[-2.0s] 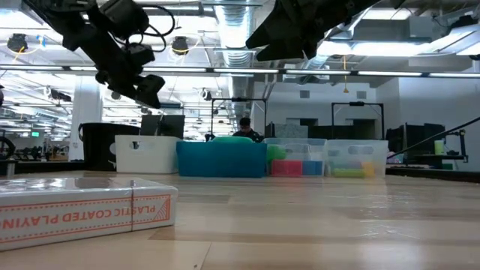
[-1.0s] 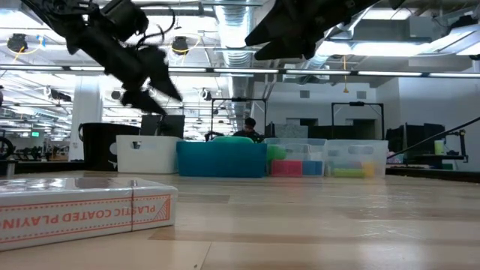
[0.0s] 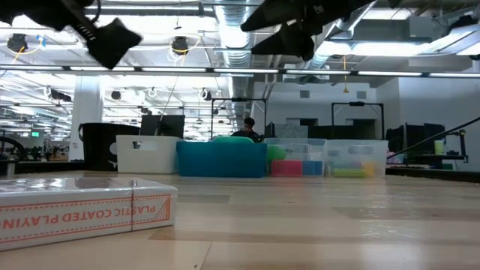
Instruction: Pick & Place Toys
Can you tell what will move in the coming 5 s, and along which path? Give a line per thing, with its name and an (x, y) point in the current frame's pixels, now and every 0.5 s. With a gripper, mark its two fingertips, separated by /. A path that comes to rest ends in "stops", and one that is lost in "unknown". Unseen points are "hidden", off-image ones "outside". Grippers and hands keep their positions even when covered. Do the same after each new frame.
white and red playing card box: (69, 208) (69, 208) (69, 208) (69, 208) (69, 208) (75, 211) (81, 214) (87, 217) stops
robot's left gripper: (143, 40)/outside (96, 67)/(40, 1) (91, 91)/(25, 25) (120, 87)/(36, 14) (130, 118)/(49, 46) (100, 142)/(74, 62) (58, 182)/(52, 99) (46, 138)/outside (97, 15)/outside outside outside
robot's right gripper: (243, 31)/(252, 52) outside/(248, 27) (228, 8)/(238, 36) (183, 32)/(194, 58) (207, 29)/(225, 41) outside/(261, 11) (251, 21)/(267, 28) (248, 26)/(264, 32) (247, 17)/(262, 24) (248, 3)/(262, 13) (250, 1)/(263, 13)

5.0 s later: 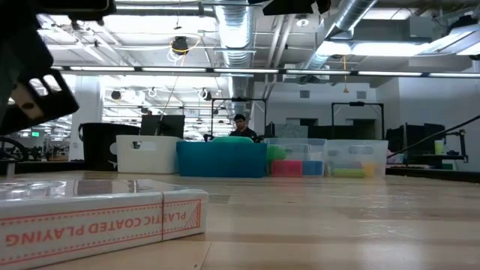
white and red playing card box: (87, 217) (132, 206) (192, 193) (225, 180) (179, 177) (145, 176) stops
robot's left gripper: outside outside (153, 197)/(153, 197) (197, 187)/(197, 187) (139, 177)/(139, 177) (132, 116)/(127, 109) (108, 169)/(99, 157) (118, 162)/(113, 149) (119, 161)/(116, 146) (119, 161)/(116, 145) (120, 160)/(118, 143)
robot's right gripper: (250, 1)/(263, 13) (251, 5)/(265, 17) (251, 7)/(265, 18) (260, 15)/(270, 29) (270, 27)/(281, 42) (274, 24)/(286, 39) (266, 90)/(280, 91) (241, 93)/(255, 97) (233, 145)/(243, 140) (244, 112)/(244, 119) (341, 66)/(329, 94)

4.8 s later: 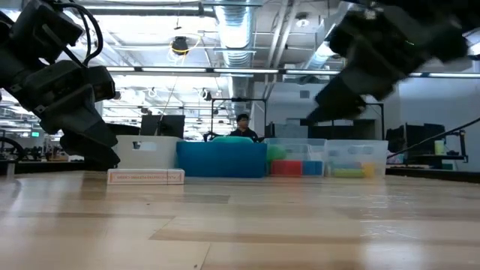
white and red playing card box: (145, 176) (145, 176) (145, 176) (145, 176) (147, 176) (148, 176) (149, 176) (151, 176) (159, 154) (161, 105) (149, 84)
robot's left gripper: (120, 160)/(118, 143) (120, 163)/(112, 154) (119, 177)/(107, 176) (110, 176)/(84, 169) (115, 169)/(102, 154) (126, 159)/(119, 143) (135, 175)/(127, 174) (137, 183)/(133, 188) (142, 175)/(140, 177) (157, 100)/(167, 96) (134, 84)/(154, 85)
robot's right gripper: (314, 101)/(306, 119) (331, 46)/(322, 70) (299, 103)/(300, 117) (294, 137)/(296, 146) (272, 151)/(279, 158) stops

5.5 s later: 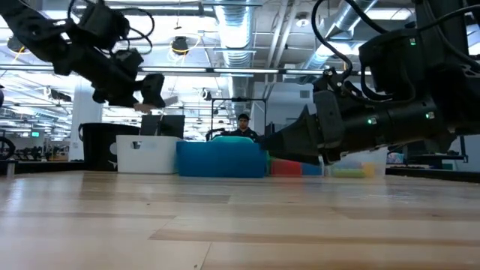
robot's left gripper: (145, 105)/(164, 104) (150, 114)/(173, 111) (180, 109)/(191, 94) (175, 76)/(172, 47) (163, 55)/(144, 13) (161, 53)/(141, 9) (158, 45)/outside (140, 53)/(112, 10) (132, 31)/outside (131, 42)/outside (125, 84)/(97, 48)
robot's right gripper: (260, 146)/(269, 154) (260, 150)/(269, 158) (315, 71)/(311, 94) (395, 25)/(370, 59) (384, 60)/(358, 85) (364, 101)/(350, 123) (367, 123)/(356, 141) (369, 37)/(353, 65) outside/(372, 5) (388, 20)/(371, 48) (375, 73)/(368, 93)

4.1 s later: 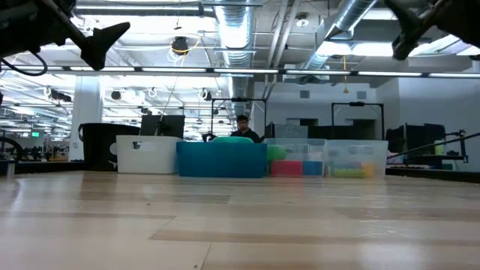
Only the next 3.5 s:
robot's left gripper: (131, 27)/outside (130, 53)/(100, 9) (125, 84)/(98, 49) (127, 80)/(101, 44) (122, 76)/(89, 37) stops
robot's right gripper: outside (383, 45)/(370, 69) (374, 73)/(367, 93) stops

